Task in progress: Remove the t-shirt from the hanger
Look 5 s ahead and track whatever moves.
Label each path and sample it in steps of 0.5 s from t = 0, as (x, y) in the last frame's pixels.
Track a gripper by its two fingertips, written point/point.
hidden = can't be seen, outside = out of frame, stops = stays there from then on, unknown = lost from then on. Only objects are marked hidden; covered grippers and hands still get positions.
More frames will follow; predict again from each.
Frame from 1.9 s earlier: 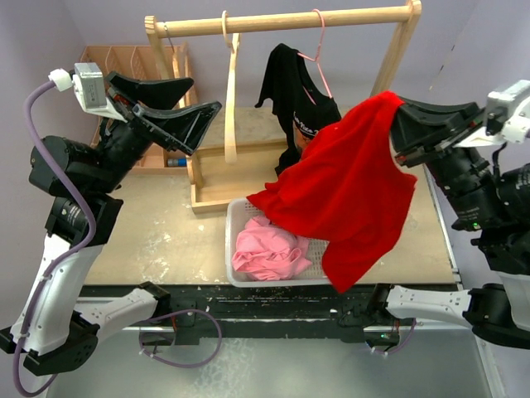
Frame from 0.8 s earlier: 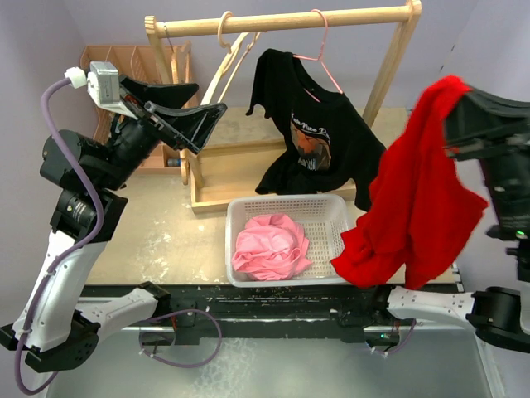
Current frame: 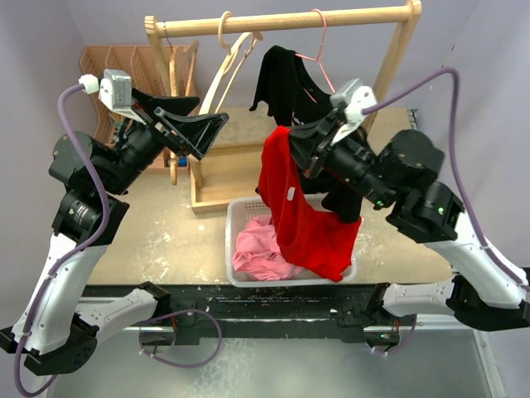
red t-shirt: (304, 216) (296, 226) (296, 237) (298, 245) stops
pale wooden hanger: (224, 84) (226, 85) (229, 87) (232, 87) (237, 86) (239, 83) stops
robot's left gripper: (199, 97)/(225, 113) (218, 102)/(242, 119) (229, 105)/(250, 124) (229, 104)/(251, 124) (239, 107)/(261, 124) (245, 100)/(267, 115) (251, 80)/(273, 98) (280, 56)/(301, 75) (296, 52)/(320, 70) (300, 50)/(324, 66) (304, 52)/(326, 67)
robot's right gripper: (276, 129)/(276, 129) (280, 171)/(280, 171) (332, 185)/(332, 185) (301, 223)/(301, 223) (307, 248)/(307, 248) (301, 238)/(316, 235) (303, 213)/(323, 208) (335, 184)/(347, 180) (374, 146)/(408, 150) (371, 125)/(407, 132) (387, 94)/(404, 99)

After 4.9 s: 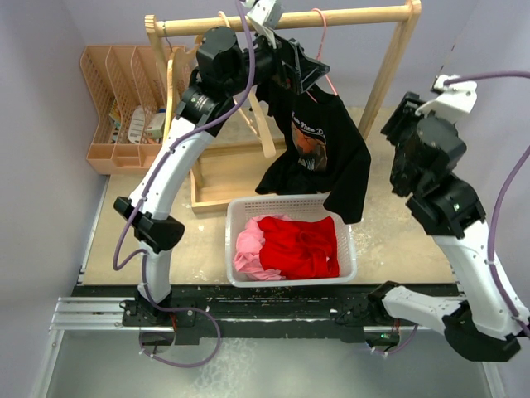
black printed t-shirt: (314, 138) (314, 138) (312, 140) (310, 141) (304, 146) (300, 151) (304, 136) (297, 129) (282, 133) (272, 147) (264, 163)
pink wire hanger: (318, 86) (318, 86) (317, 86) (315, 86) (313, 86) (311, 86) (316, 84) (310, 79) (294, 80) (281, 99) (272, 122)
pale wooden hanger: (242, 85) (241, 85) (238, 86) (236, 86) (235, 87) (235, 86) (235, 85) (235, 85) (225, 87) (222, 84) (224, 81)
robot's left gripper: (304, 49)/(327, 66) (305, 58)/(323, 69) (296, 69)/(315, 75) (298, 67)/(317, 72) (309, 64)/(326, 70) (314, 69)/(326, 73) (321, 68)/(321, 68) (312, 67)/(312, 67) (295, 58)/(295, 58) (273, 81)/(273, 81) (265, 104)/(265, 104)
robot's right gripper: (398, 106)/(420, 113) (365, 96)/(380, 99) (351, 102)/(365, 104) (343, 106)/(356, 106) (331, 110)/(343, 109) (318, 117)/(330, 115) (323, 123)/(336, 121) (338, 129)/(352, 128) (339, 134)/(357, 134) (335, 134)/(357, 133) (321, 128)/(354, 126)

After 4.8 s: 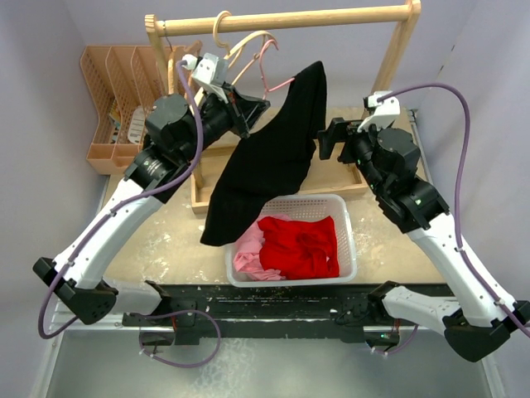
black printed t-shirt: (267, 158) (259, 172) (266, 180) (266, 180) (267, 181) (268, 181) (271, 186) (273, 191) (275, 193) (279, 196) (282, 205)
pink wire hanger: (273, 115) (270, 133) (280, 145) (279, 143) (280, 145) (282, 147) (285, 161) (283, 166) (284, 162) (287, 151) (295, 123)
robot's left gripper: (268, 101)/(268, 101) (262, 116)/(262, 116) (277, 130)/(277, 130) (278, 127)/(278, 127) (279, 127)/(279, 127) (280, 129)/(280, 129) (281, 151)/(281, 151) (273, 161)/(273, 161) (279, 151)/(279, 151) (269, 152)/(269, 152) (289, 124)/(289, 124)
robot's right gripper: (320, 131)/(353, 128) (330, 117)/(358, 117) (306, 118)/(329, 116) (298, 122)/(319, 120) (293, 123)/(306, 122) (316, 117)/(316, 117) (343, 112)/(343, 112) (346, 119)/(346, 119) (347, 136)/(347, 136) (361, 131)/(361, 131) (322, 155)/(322, 155)

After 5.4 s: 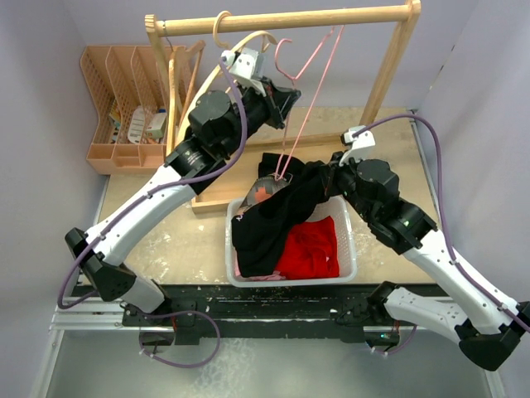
black printed t-shirt: (277, 211) (277, 211) (278, 210) (297, 196) (344, 165) (382, 158) (350, 165) (325, 182) (295, 203) (293, 237) (292, 245)
pink wire hanger: (301, 94) (292, 70) (281, 71) (284, 81) (285, 80) (280, 80) stops
pale wooden hanger: (222, 81) (222, 81) (222, 82) (223, 83) (225, 87) (234, 86) (237, 85) (237, 84) (236, 85) (232, 87) (220, 87)
robot's left gripper: (299, 91)/(299, 91) (295, 59)/(295, 59) (281, 66)/(290, 68) (263, 68)/(293, 78) (259, 68)/(284, 85) (254, 76)/(279, 94) (253, 82)/(278, 100) (252, 90)/(277, 107) (232, 93)/(257, 114) (241, 110)/(263, 134) (242, 147)/(260, 176)
robot's right gripper: (320, 166)/(320, 166) (318, 169)/(318, 169) (321, 168)/(321, 168) (350, 131)/(350, 131) (399, 67)/(399, 67) (424, 21)/(424, 21) (402, 27)/(402, 27) (333, 64)/(333, 64) (276, 103)/(276, 103) (299, 192)/(299, 192) (297, 242)/(297, 242)

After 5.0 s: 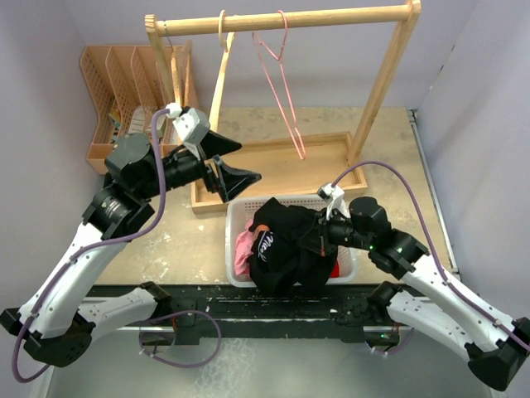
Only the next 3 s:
robot's left gripper: (243, 145)/(260, 174) (250, 177)/(264, 205) (245, 195)/(260, 220) (229, 207)/(251, 222) (214, 197)/(240, 203) (181, 210)/(208, 205) (169, 218)/(196, 210)
robot's right gripper: (297, 241)/(297, 241) (297, 255)/(297, 255) (294, 257)/(295, 257) (305, 210)/(327, 207) (365, 164)/(386, 175) (391, 175)/(412, 190) (394, 176)/(416, 191)

